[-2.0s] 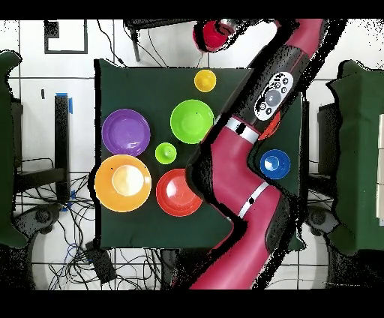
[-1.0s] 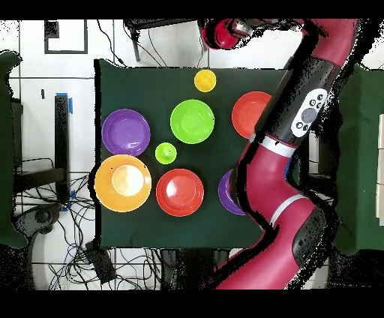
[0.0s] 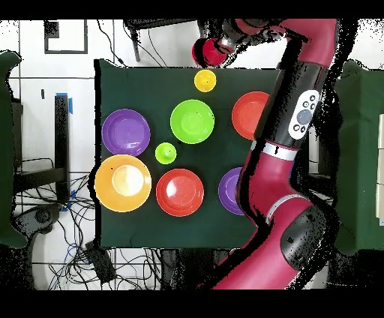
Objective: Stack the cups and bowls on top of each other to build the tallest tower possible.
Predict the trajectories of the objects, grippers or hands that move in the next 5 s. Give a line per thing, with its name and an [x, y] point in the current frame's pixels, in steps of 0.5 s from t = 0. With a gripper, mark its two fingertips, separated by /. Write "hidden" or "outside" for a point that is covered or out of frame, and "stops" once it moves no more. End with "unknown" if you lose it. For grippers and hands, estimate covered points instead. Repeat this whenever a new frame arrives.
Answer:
red cup: [209, 52] [193, 50] [188, 49] [197, 51] [203, 52] [204, 53] [202, 51] [197, 47] [194, 44] [190, 41] [190, 39]
gripper: [215, 44]/[215, 44] [199, 41]/[199, 41] [196, 40]/[196, 40] [207, 42]/[207, 42] [213, 43]/[213, 43] [213, 43]/[213, 43] [211, 43]/[211, 43] [205, 37]/[205, 37] [202, 35]/[202, 35] [198, 31]/[198, 31] [199, 29]/[199, 29]

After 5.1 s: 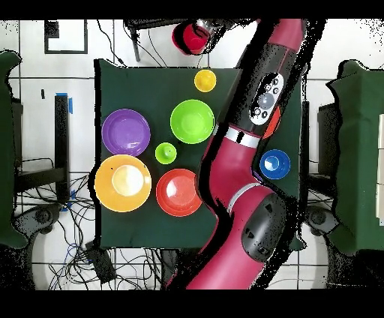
red cup: [190, 38] [190, 37] [191, 38] [193, 39] [200, 41] [202, 40] [201, 40] [202, 40] [203, 40] [206, 41] [207, 42]
gripper: [198, 29]/[198, 29] [199, 28]/[199, 28] [199, 26]/[199, 26] [201, 30]/[201, 30] [208, 32]/[208, 32] [212, 31]/[212, 31] [212, 30]/[212, 30] [211, 31]/[211, 31] [212, 31]/[212, 31] [214, 32]/[214, 32] [216, 32]/[216, 32]

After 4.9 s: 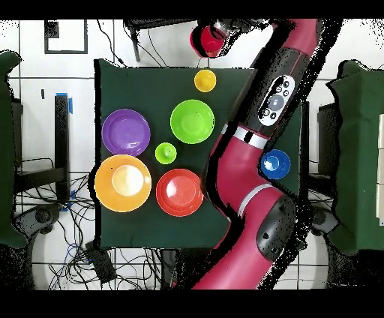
red cup: [207, 41] [208, 43] [208, 47] [206, 50] [204, 52] [205, 55] [205, 56] [205, 56] [204, 56] [201, 57] [200, 58]
gripper: [216, 33]/[216, 33] [216, 34]/[216, 34] [216, 39]/[216, 39] [213, 41]/[213, 41] [211, 44]/[211, 44] [212, 47]/[212, 47] [212, 48]/[212, 48] [212, 48]/[212, 48] [211, 48]/[211, 48] [208, 50]/[208, 50] [206, 50]/[206, 50]

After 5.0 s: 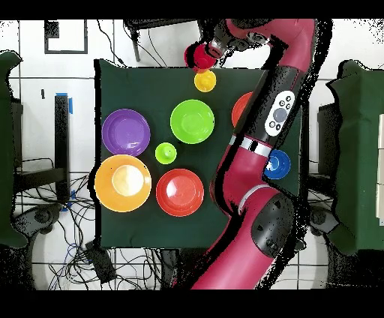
red cup: [200, 58] [202, 55] [202, 53] [202, 54] [201, 57] [201, 57] [204, 58] [207, 57] [212, 57] [215, 61] [214, 64]
gripper: [206, 50]/[206, 50] [209, 47]/[209, 47] [209, 46]/[209, 46] [209, 47]/[209, 47] [207, 51]/[207, 51] [208, 51]/[208, 51] [210, 51]/[210, 51] [214, 50]/[214, 50] [219, 51]/[219, 51] [221, 55]/[221, 55] [219, 58]/[219, 58]

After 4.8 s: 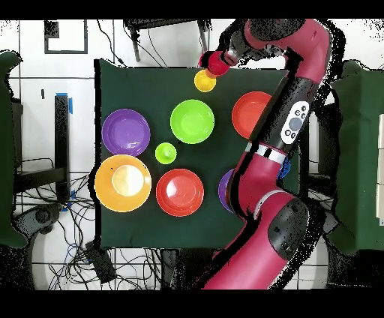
red cup: [215, 64] [214, 65] [213, 63] [214, 65] [216, 69] [215, 70] [215, 70] [218, 71] [222, 73] stops
gripper: [220, 57]/[220, 57] [218, 58]/[218, 58] [218, 56]/[218, 56] [219, 59]/[219, 59] [220, 64]/[220, 64] [218, 64]/[218, 64] [218, 64]/[218, 64] [223, 64]/[223, 64] [226, 66]/[226, 66] stops

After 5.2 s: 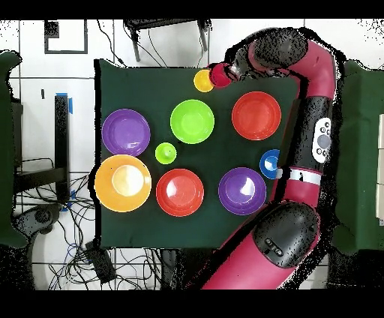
red cup: [220, 75] [216, 77] [204, 79] [195, 76] [193, 69] [200, 64] [205, 67] [206, 69] [205, 68] [204, 68] [207, 71]
gripper: [223, 69]/[223, 69] [215, 71]/[215, 71] [200, 72]/[200, 72] [196, 67]/[196, 67] [206, 58]/[206, 58] [211, 59]/[211, 59] [214, 63]/[214, 63] [212, 62]/[212, 62] [212, 62]/[212, 62] [213, 64]/[213, 64] [215, 67]/[215, 67]

